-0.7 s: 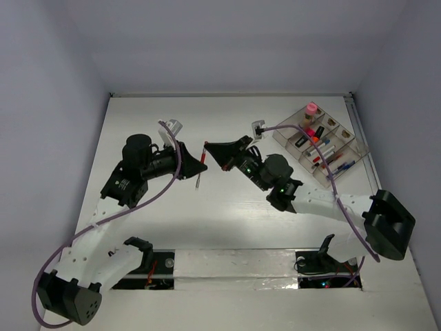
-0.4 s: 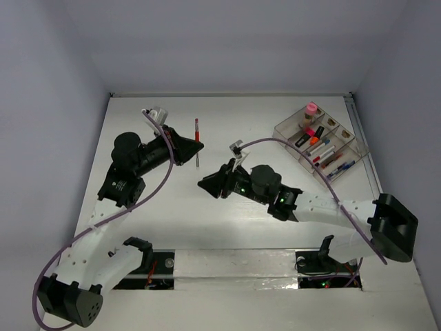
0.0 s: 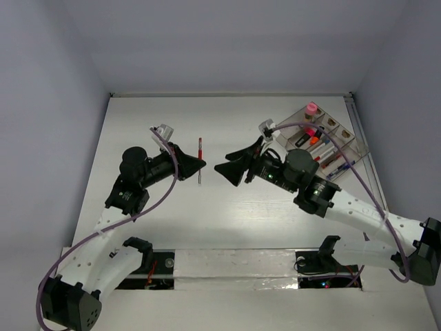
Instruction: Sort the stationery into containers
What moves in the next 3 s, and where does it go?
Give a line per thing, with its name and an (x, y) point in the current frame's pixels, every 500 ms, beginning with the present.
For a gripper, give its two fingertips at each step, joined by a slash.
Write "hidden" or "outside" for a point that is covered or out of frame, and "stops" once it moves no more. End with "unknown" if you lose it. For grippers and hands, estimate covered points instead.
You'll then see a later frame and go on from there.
red pen: (200, 161) (209, 167) (219, 154) hidden (336, 163) stops
robot's left gripper: (204, 161)/(205, 161) (213, 167)/(214, 168) (206, 163)/(216, 175) (190, 170)/(206, 186) (187, 173)/(204, 189) (186, 173)/(204, 188) (179, 167)/(200, 179)
robot's right gripper: (214, 166)/(224, 156) (197, 158)/(206, 151) (219, 137)/(220, 136) (344, 128)/(346, 129) (350, 154)/(351, 156) (342, 142)/(359, 158) (336, 120)/(354, 125)

